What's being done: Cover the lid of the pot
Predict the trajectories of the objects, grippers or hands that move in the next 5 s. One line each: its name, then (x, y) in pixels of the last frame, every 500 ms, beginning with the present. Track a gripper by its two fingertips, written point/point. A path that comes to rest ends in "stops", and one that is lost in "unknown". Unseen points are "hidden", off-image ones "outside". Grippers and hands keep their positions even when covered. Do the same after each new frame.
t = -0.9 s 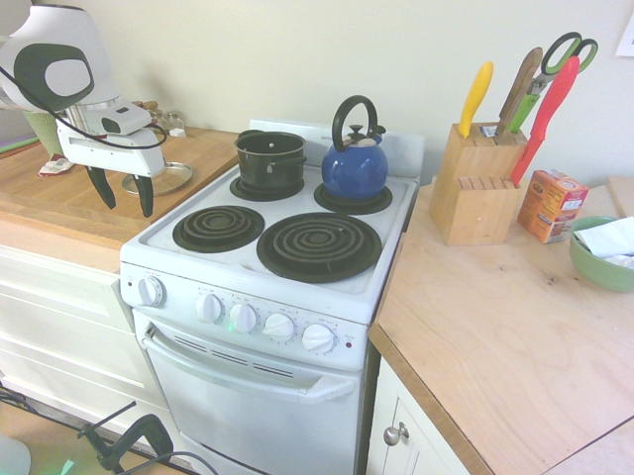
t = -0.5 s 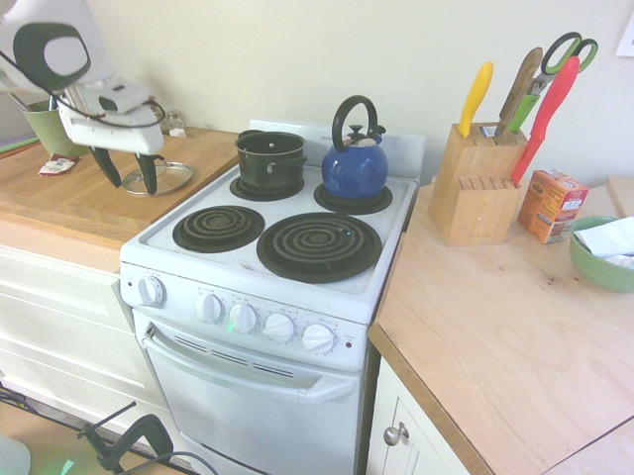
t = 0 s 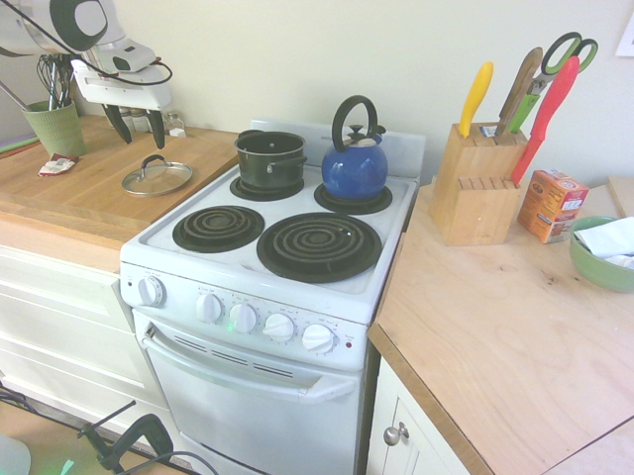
glass pot lid with black handle: (157, 177) (157, 177) (157, 177) (157, 177) (160, 177) (179, 148) (223, 111) (261, 126) (266, 133) stops
gripper: (162, 146)/(133, 142) (169, 168)/(142, 164) (170, 169)/(146, 165) (168, 169)/(155, 166) (162, 168)/(160, 167) (168, 140)/(168, 140) (226, 96)/(226, 96) (264, 110)/(264, 110) (271, 120)/(271, 120) stops

